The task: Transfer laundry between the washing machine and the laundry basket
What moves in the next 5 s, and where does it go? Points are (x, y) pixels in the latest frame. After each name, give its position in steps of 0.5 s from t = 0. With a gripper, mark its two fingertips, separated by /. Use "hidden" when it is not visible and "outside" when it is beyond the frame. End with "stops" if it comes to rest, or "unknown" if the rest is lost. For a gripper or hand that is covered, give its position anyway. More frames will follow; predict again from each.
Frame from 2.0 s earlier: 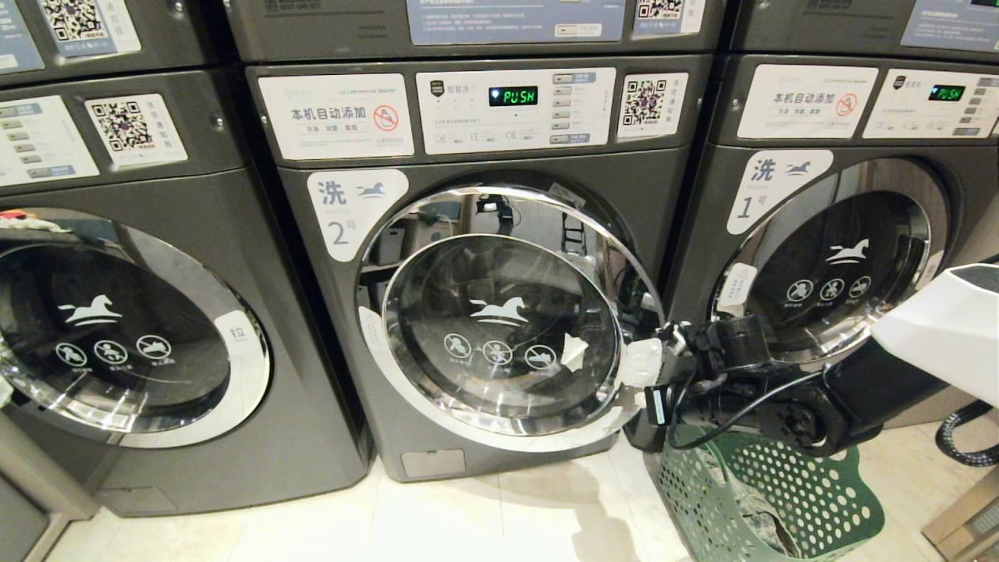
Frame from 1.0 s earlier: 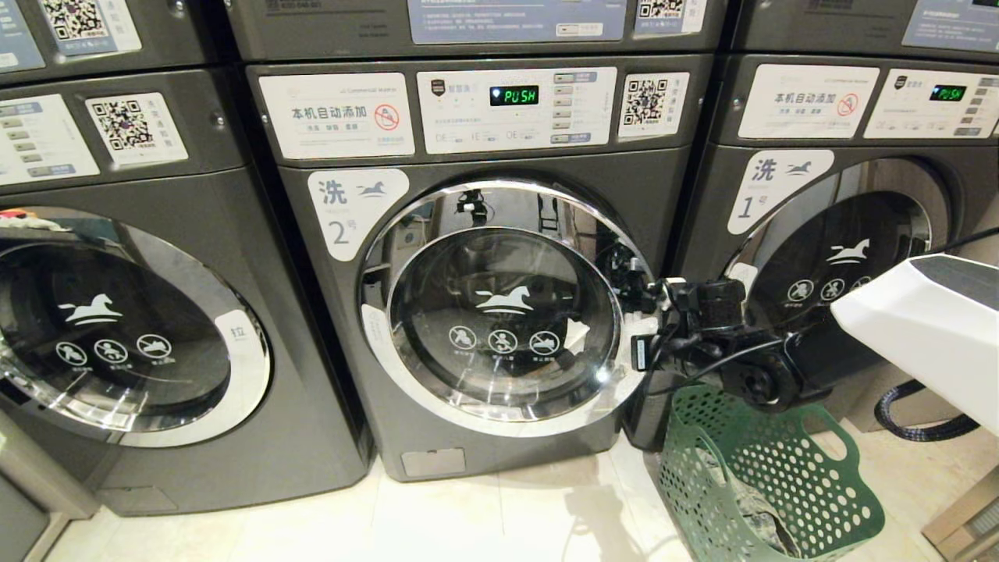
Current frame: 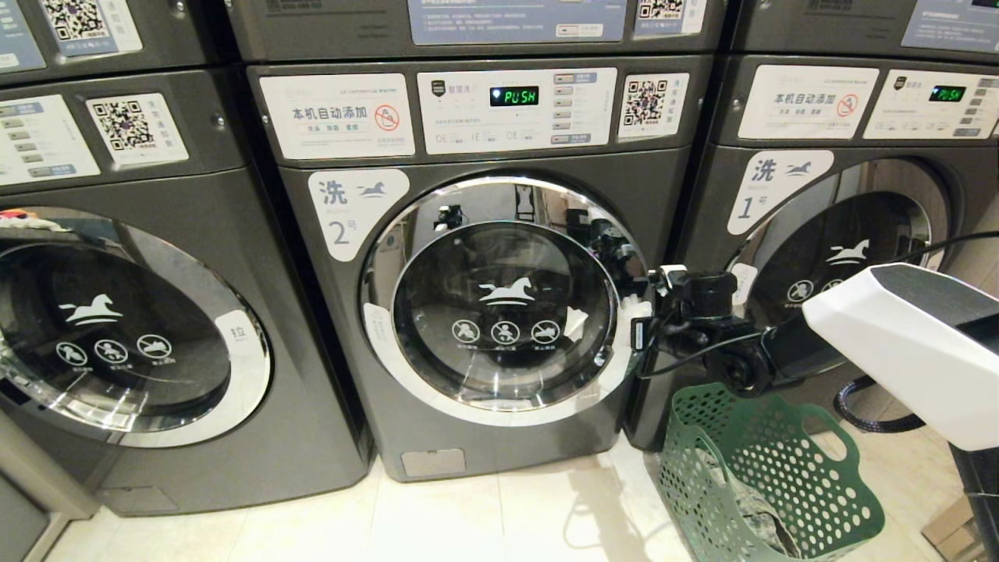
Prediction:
robot's right gripper: (642, 320)/(644, 320) (641, 314)/(643, 314) (633, 303)/(634, 303) (628, 297)/(630, 297) (635, 303)/(637, 303) (636, 289)/(637, 289) (629, 282)/(630, 282) (620, 285)/(621, 285) (633, 284)/(635, 284) stops

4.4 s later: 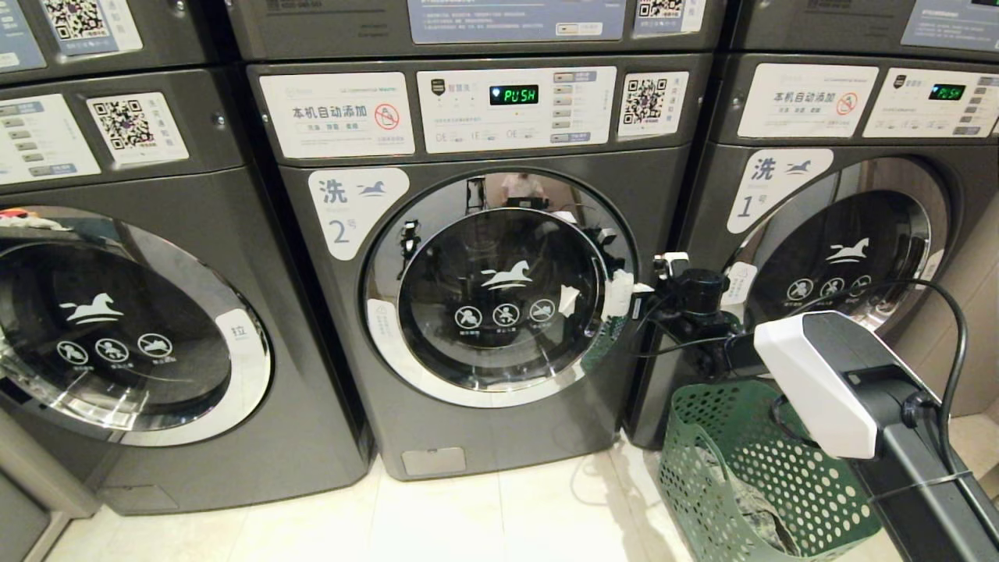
round chrome-rimmed washing machine door: (501, 287) (501, 287) (501, 287) (501, 287) (501, 287) (501, 287) (501, 280) (499, 265) stops
robot's right gripper: (638, 284)/(640, 284) (635, 290)/(637, 290) (635, 290)/(637, 290) (633, 291)/(635, 291) (634, 289)/(635, 289) (635, 297)/(637, 297) (627, 319)/(629, 319) (631, 315)/(633, 315) (636, 269)/(638, 269) (632, 263)/(634, 262) (628, 277)/(630, 277)

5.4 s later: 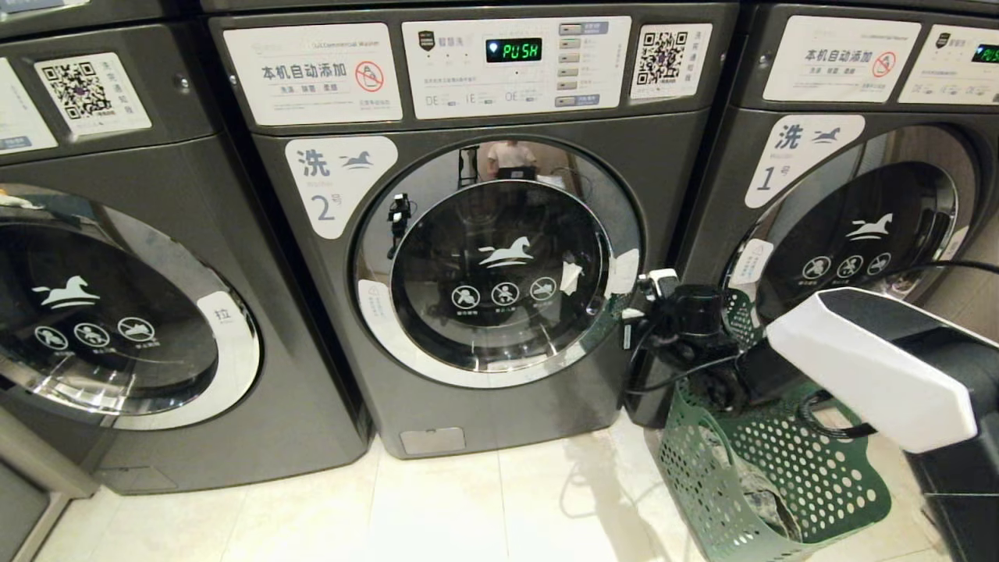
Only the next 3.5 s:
robot's right gripper: (627, 311)/(629, 311) (688, 419)/(691, 419) (837, 466)/(841, 467) outside (969, 559)/(973, 558) outside outside outside

